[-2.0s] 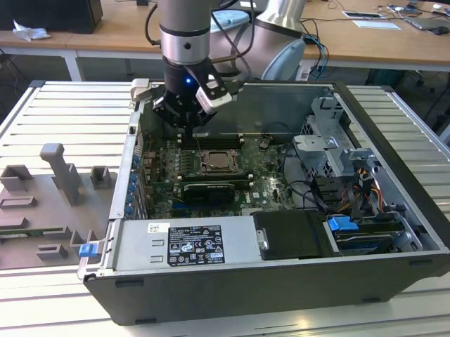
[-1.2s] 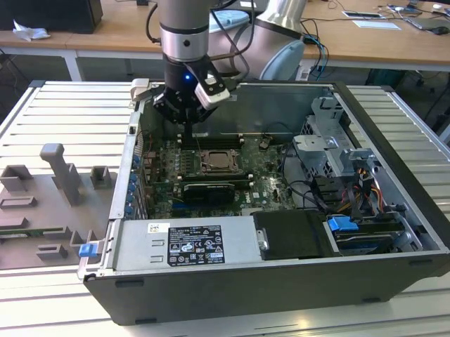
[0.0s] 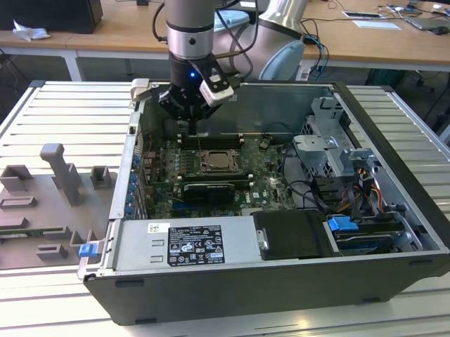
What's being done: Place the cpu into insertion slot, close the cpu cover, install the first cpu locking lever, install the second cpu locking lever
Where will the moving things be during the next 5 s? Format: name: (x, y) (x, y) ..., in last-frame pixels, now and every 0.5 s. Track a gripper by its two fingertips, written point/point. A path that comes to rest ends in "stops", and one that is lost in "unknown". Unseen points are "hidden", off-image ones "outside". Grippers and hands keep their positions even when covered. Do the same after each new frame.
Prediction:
first metal CPU locking lever: (199, 142) (209, 143) (214, 143) (214, 143) (214, 143) (214, 143) (214, 143) (214, 144) stops
gripper: (195, 135)/(194, 135) (199, 135)/(199, 135) (202, 135)/(202, 136) (206, 136)/(205, 136) (207, 135)/(207, 135) (208, 136)/(207, 136) (211, 140)/(211, 140) (214, 141)/(214, 141) (216, 142)/(216, 142) (219, 143)/(219, 143) (222, 144)/(221, 144)

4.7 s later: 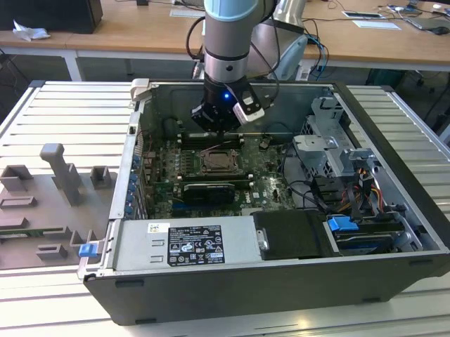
gripper: (220, 144)/(220, 144) (223, 145)/(223, 145) (225, 148)/(225, 148) (225, 149)/(225, 149) (225, 149)/(225, 149) (225, 147)/(225, 147) (226, 147)/(225, 147) (226, 148)/(225, 148) stops

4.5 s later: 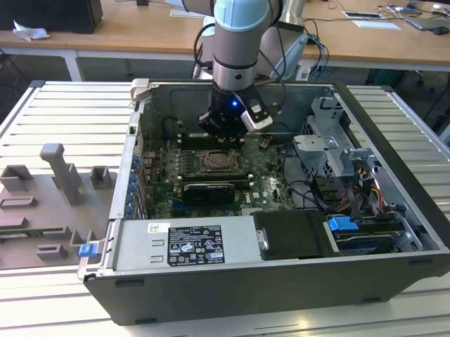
gripper: (226, 149)/(226, 149) (226, 151)/(226, 151) (226, 152)/(226, 152) (227, 147)/(227, 147) (228, 135)/(227, 135) (228, 137)/(227, 137) (228, 141)/(228, 141) (228, 142)/(227, 142) (228, 146)/(228, 146) (227, 153)/(227, 153) (228, 159)/(228, 159)

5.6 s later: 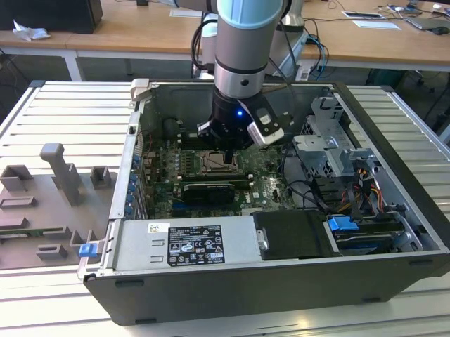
gripper: (228, 164)/(228, 164) (222, 166)/(222, 166) (217, 166)/(217, 166) (210, 168)/(210, 168) (207, 171)/(206, 171) (205, 172)/(204, 172) stops

